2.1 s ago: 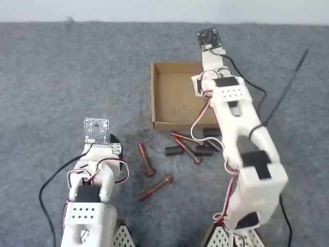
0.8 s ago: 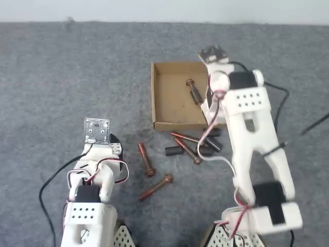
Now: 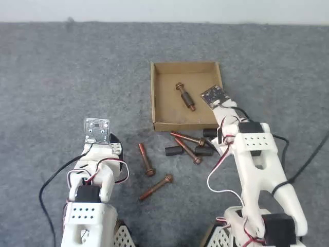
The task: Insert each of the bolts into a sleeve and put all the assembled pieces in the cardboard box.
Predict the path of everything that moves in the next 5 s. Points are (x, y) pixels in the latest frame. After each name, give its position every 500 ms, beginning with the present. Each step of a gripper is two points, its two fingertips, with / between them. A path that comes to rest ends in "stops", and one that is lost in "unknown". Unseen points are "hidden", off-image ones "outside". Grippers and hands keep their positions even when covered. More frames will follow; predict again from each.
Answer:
left gripper: (103, 133)/(107, 133) (103, 133)/(107, 133) (103, 133)/(107, 133) (103, 133)/(107, 133) (104, 133)/(108, 133) (102, 133)/(106, 133) (107, 133)/(113, 134) (120, 136)/(127, 140) (139, 145)/(147, 153) (149, 152)/(157, 163) (145, 155)/(150, 168)
right gripper: (214, 144)/(227, 136) (211, 145)/(223, 137) (207, 147)/(217, 139) (205, 146)/(212, 140) (220, 149)/(228, 144) (230, 153)/(239, 150) (232, 154)/(241, 152) (233, 154)/(242, 152) stops

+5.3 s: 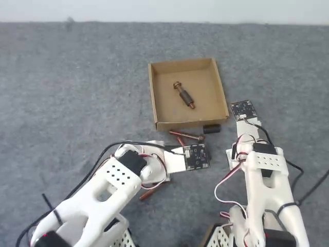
black sleeve: hidden hidden hidden hidden hidden hidden hidden hidden hidden (209, 99) (192, 95)
left gripper: (143, 157)/(145, 170) (143, 156)/(143, 169) (148, 154)/(150, 165) (149, 155)/(151, 163) (149, 152)/(152, 157) (139, 138)/(144, 142) (119, 122)/(125, 122) (110, 114)/(117, 113) stops
right gripper: (236, 154)/(245, 152) (236, 154)/(245, 152) (236, 154)/(245, 152) (236, 154)/(245, 152) (236, 154)/(245, 152) (236, 154)/(245, 152) (235, 150)/(244, 148) (229, 135)/(238, 132) (217, 114)/(226, 111) (203, 97)/(214, 95) (187, 95)/(198, 93)

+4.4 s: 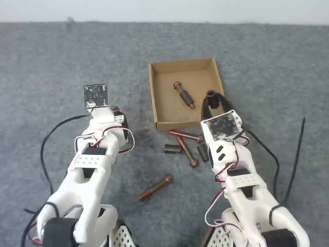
copper bolt: (114, 112) (114, 112) (114, 112) (114, 112) (116, 109) (128, 92) (150, 83) (168, 86) (169, 92) (171, 100) (174, 109)
black sleeve: (212, 99) (196, 97) (178, 89) (176, 114) (178, 123) (176, 125) (172, 127) (171, 128) (171, 128) hidden hidden
left gripper: (110, 113)/(117, 112) (110, 113)/(117, 112) (110, 113)/(117, 112) (110, 113)/(117, 112) (112, 109)/(119, 108) (125, 91)/(131, 90) (147, 83)/(153, 84) (164, 85)/(171, 87) (165, 91)/(172, 93) (168, 99)/(174, 101) (171, 109)/(177, 111)
right gripper: (207, 97)/(217, 94) (190, 96)/(201, 94) (173, 89)/(184, 86) (171, 115)/(182, 112) (173, 124)/(183, 121) (170, 126)/(181, 122) (167, 128)/(178, 124) (166, 129)/(176, 125) (166, 129)/(176, 125) (168, 128)/(179, 124) (171, 126)/(182, 122)

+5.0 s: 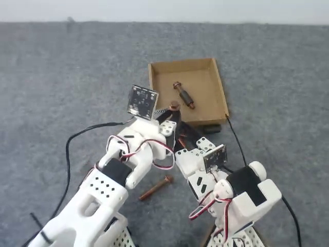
copper bolt: (174, 109) (174, 116) (177, 116) (181, 120) (183, 119) (184, 119) (187, 117) (196, 107) (203, 96) (204, 80) (199, 84)
black sleeve: hidden hidden (179, 124) (181, 124) (183, 124) (184, 124) (186, 122) (195, 112) (202, 100) (204, 82) (199, 83)
left gripper: (171, 109)/(177, 111) (170, 117)/(177, 119) (169, 116)/(180, 120) (170, 120)/(181, 125) (153, 116)/(161, 119) (135, 112)/(141, 113) (118, 112)/(122, 112) (101, 128)/(105, 127) (87, 140)/(91, 140) stops
right gripper: (171, 126)/(182, 122) (171, 126)/(182, 122) (174, 125)/(185, 121) (177, 124)/(188, 120) (178, 123)/(189, 120) (179, 123)/(190, 120) (181, 120)/(192, 117) (189, 110)/(201, 108) (196, 98)/(209, 96) (198, 79)/(209, 77) (195, 83)/(205, 82)

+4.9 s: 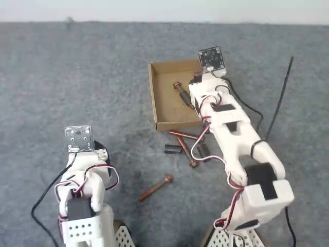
copper bolt: (199, 83) (199, 90) (199, 97) (199, 101) stops
black sleeve: (199, 83) hidden hidden hidden (199, 99) hidden hidden hidden (199, 99) stops
black sleeve: (204, 152) (204, 152) (204, 152) (204, 152) (204, 152) (204, 152) (205, 152) (207, 151) (209, 156) (226, 152) hidden
left gripper: (87, 140)/(91, 140) (87, 140)/(91, 140) (87, 140)/(91, 140) (87, 140)/(91, 140) (87, 140)/(91, 140) (87, 140)/(91, 140) (87, 140)/(91, 140) (87, 140)/(91, 140) (87, 140)/(91, 140) (87, 140)/(91, 140) (98, 137)/(103, 137)
right gripper: (195, 82)/(205, 81) (196, 89)/(206, 87) (196, 95)/(206, 93) (198, 103)/(210, 101) (201, 121)/(214, 119) (199, 144)/(212, 141) (199, 150)/(211, 147) (202, 151)/(212, 148) (204, 156)/(213, 153) (221, 151)/(230, 150) (237, 145)/(247, 146)

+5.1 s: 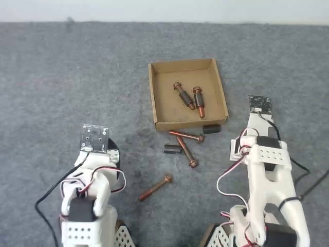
copper bolt: (156, 187) (156, 187) (156, 187) (156, 187) (156, 187) (156, 187) hidden hidden hidden (120, 135) (115, 129)
left gripper: (101, 136)/(105, 136) (105, 132)/(110, 133) (130, 162)/(138, 167) (143, 176)/(151, 184) (150, 182)/(157, 191) (152, 184)/(158, 191) (150, 180)/(155, 186) (146, 173)/(150, 178) (138, 162)/(143, 165) (117, 133)/(123, 133) (112, 127)/(118, 126)
right gripper: (240, 145)/(249, 146) (241, 145)/(250, 146) (241, 145)/(250, 146) (241, 145)/(250, 146) (241, 145)/(250, 146) (241, 145)/(250, 146) (241, 145)/(250, 146) (241, 145)/(250, 146) (241, 143)/(250, 144) (240, 134)/(249, 135) (224, 97)/(234, 97)

